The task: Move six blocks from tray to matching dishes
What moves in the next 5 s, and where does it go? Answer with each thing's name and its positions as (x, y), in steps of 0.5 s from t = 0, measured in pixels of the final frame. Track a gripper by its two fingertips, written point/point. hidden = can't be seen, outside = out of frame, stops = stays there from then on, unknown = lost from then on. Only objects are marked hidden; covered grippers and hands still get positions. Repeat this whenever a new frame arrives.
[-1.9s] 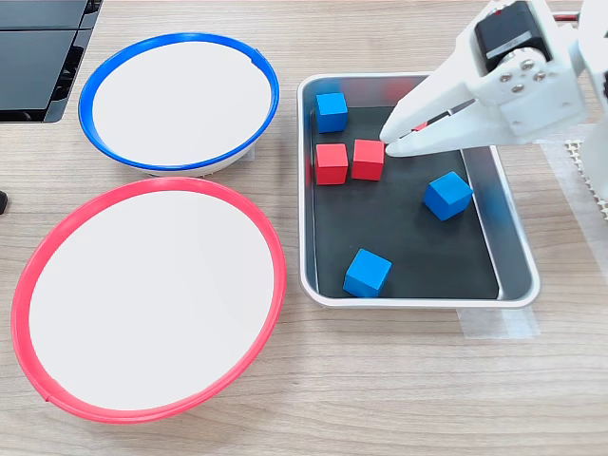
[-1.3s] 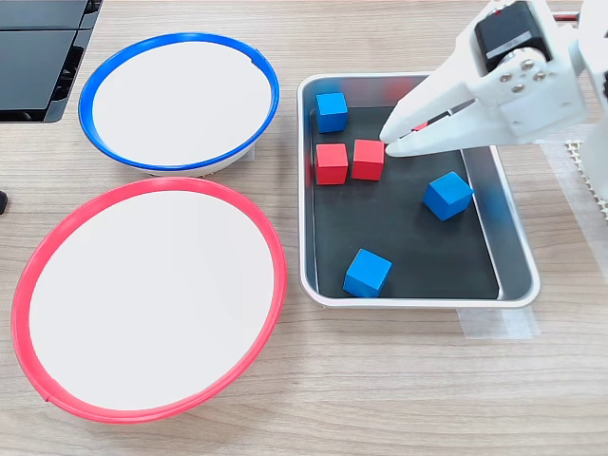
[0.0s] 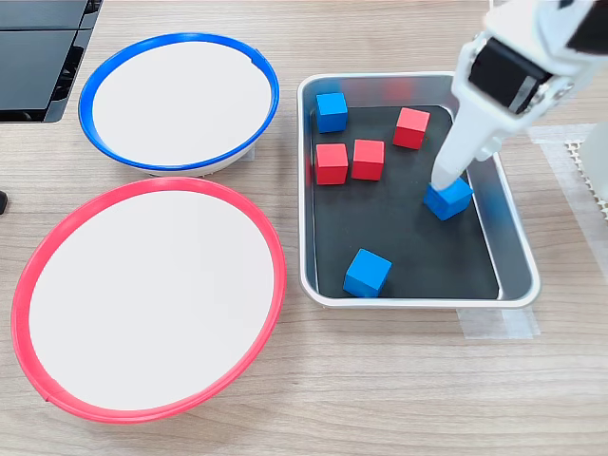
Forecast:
blue cube: (447, 196) (449, 196) (346, 107) (201, 104) (162, 111) (162, 111) (162, 111) (162, 111) (162, 111) (159, 111) (156, 111)
blue cube: (368, 275) (368, 275) (368, 275) (368, 275) (368, 275) (368, 275) (372, 272) (378, 268) (275, 166) (203, 107) (194, 110)
gripper: (469, 155)/(445, 169) (457, 175)/(434, 195) (355, 115)/(353, 116) (219, 119)/(215, 118) (296, 136)/(291, 136) (407, 255)/(375, 255) (403, 271)/(367, 264) (386, 271)/(383, 271) (279, 94)/(277, 93) (234, 118)/(193, 104) (361, 119)/(347, 130)

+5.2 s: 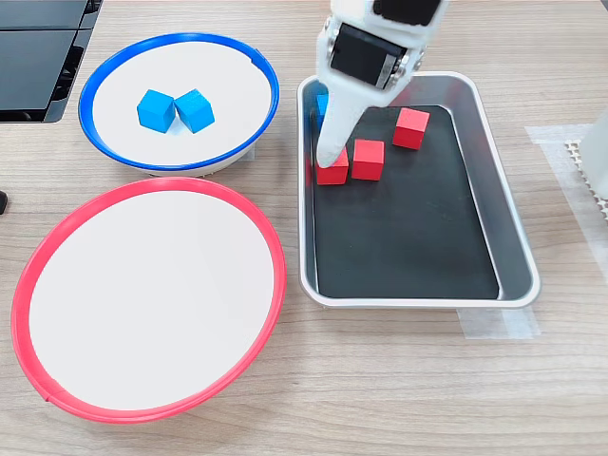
red cube: (332, 163) (332, 163) (349, 163) (297, 217) (170, 301) (146, 311) (142, 313) (142, 313) (142, 313) (139, 314) (137, 314)
red cube: (368, 160) (368, 160) (368, 160) (368, 160) (368, 160) (368, 160) (368, 160) (369, 156) (328, 156) (216, 245) (201, 284)
gripper: (342, 133)/(329, 153) (338, 145)/(333, 167) (330, 166)/(329, 171) (309, 212)/(307, 214) (195, 279)/(144, 300) (363, 127)/(362, 127) (413, 141)/(376, 138) (381, 162)/(354, 160) (366, 144)/(363, 144) (207, 274)/(164, 277) (415, 106)/(414, 106)

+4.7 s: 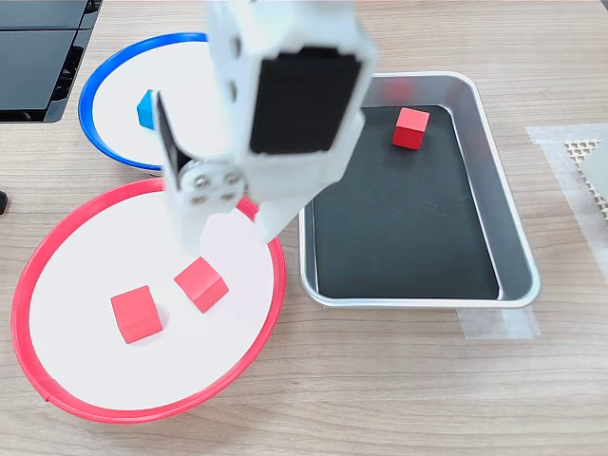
blue cube: hidden hidden (332, 112) (332, 112) (332, 112) hidden hidden hidden (332, 112) (340, 114) (266, 45)
red cube: (137, 314) (137, 314) (137, 314) (137, 314) (137, 314) (136, 306) stops
red cube: (410, 128) (410, 128) (410, 128) (335, 164) (209, 225) (165, 300) (156, 332) stops
gripper: (256, 244)/(228, 247) (443, 89)/(440, 89) (436, 106)/(403, 105) (427, 132)/(419, 132) (238, 201)/(235, 201) (206, 306)/(181, 316) (391, 87)/(390, 87) (354, 87)/(332, 93) (349, 96)/(324, 104) (350, 119)/(336, 124) (281, 27)/(278, 27)

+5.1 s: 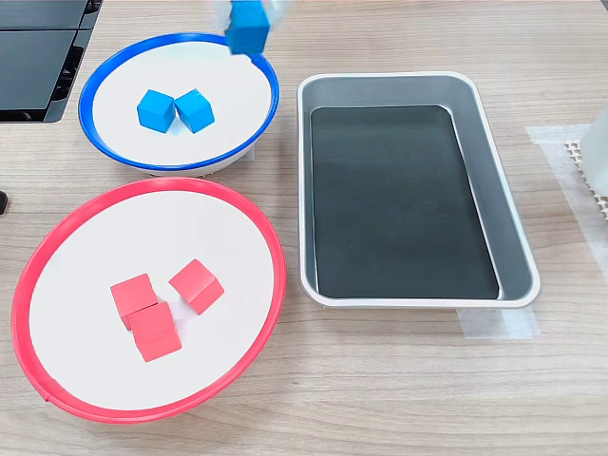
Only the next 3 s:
blue cube: (247, 28) (146, 140) (181, 133) stops
gripper: (246, 44)/(244, 44) (210, 105)/(175, 109) outside (391, 132)/(391, 132) (406, 131)/(406, 131) stops

